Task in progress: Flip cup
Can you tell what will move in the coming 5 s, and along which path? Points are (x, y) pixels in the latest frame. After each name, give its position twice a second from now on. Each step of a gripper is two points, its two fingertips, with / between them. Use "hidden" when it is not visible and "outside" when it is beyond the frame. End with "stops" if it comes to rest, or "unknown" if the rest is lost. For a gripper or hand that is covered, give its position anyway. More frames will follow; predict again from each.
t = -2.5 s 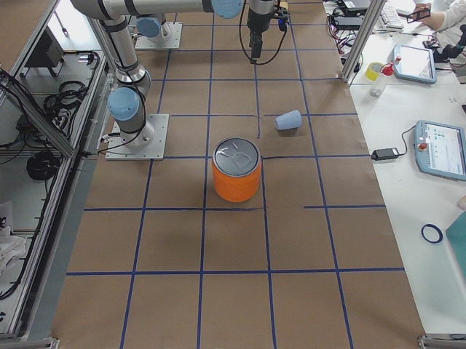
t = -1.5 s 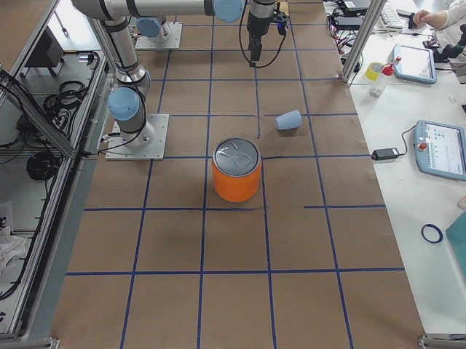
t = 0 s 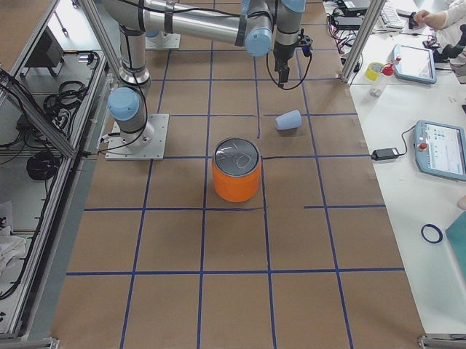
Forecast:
light blue cup: (288, 121) (288, 121) (288, 121) (288, 121) (290, 118) (293, 114) (291, 103) (285, 85) (280, 68) (275, 65) (271, 63)
right black gripper: (281, 87)/(281, 82) (296, 99)/(295, 93) (301, 111)/(299, 105) (300, 125)/(298, 117) (301, 126)/(299, 118) (304, 122)/(302, 115) (301, 108)/(299, 103) (294, 85)/(290, 81) (287, 62)/(281, 60) (282, 59)/(276, 58) (277, 56)/(271, 56)

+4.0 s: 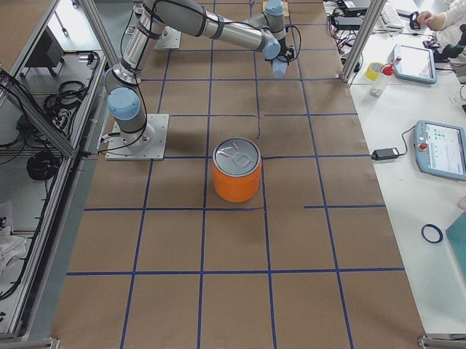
light blue cup: (280, 68) (275, 65) (271, 63) (268, 61) (267, 60) (266, 59) stops
right black gripper: (287, 63)/(281, 60) (282, 59)/(276, 58) (277, 56)/(271, 56) (274, 53)/(267, 53) (274, 52)/(268, 52) (275, 51)/(268, 51) (284, 51)/(278, 50) (294, 59)/(290, 56) (292, 75)/(291, 70) (289, 80)/(289, 75) (286, 78)/(286, 73)

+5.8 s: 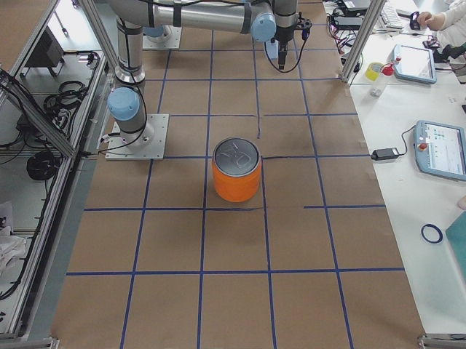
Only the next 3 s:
light blue cup: (272, 49) (276, 37) (279, 27) stops
right black gripper: (281, 70)/(281, 65) (268, 64)/(269, 59) (256, 58)/(257, 54) (253, 62)/(253, 57) (249, 65)/(250, 60) (247, 67)/(248, 63) (247, 69)/(248, 65)
left black gripper: (267, 44)/(275, 42) (271, 33)/(279, 32) (275, 23)/(282, 22) stops

